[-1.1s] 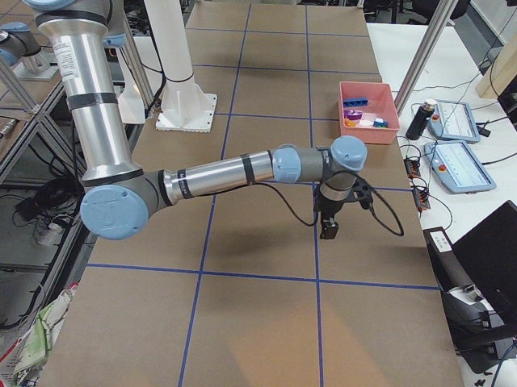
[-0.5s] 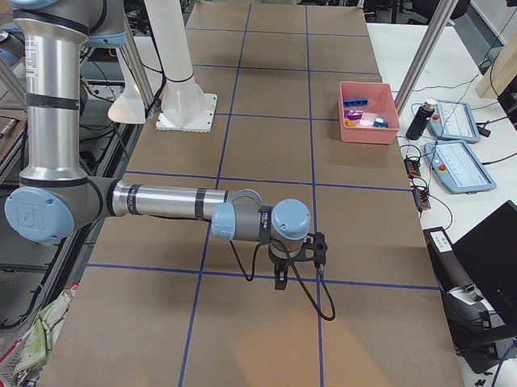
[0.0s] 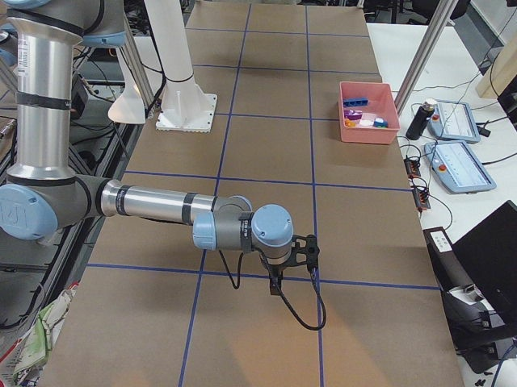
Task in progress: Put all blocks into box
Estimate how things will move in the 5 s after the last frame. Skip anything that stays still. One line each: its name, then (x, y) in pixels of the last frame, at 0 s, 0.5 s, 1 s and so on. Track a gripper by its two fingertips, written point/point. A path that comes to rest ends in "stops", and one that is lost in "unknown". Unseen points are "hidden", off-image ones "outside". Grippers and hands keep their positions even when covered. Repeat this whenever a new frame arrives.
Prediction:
robot's right gripper: (277, 256)/(277, 287) (282, 250)/(282, 281) (283, 243)/(284, 274) (282, 241)/(281, 272) (281, 241)/(280, 272) (280, 242)/(279, 272) stops

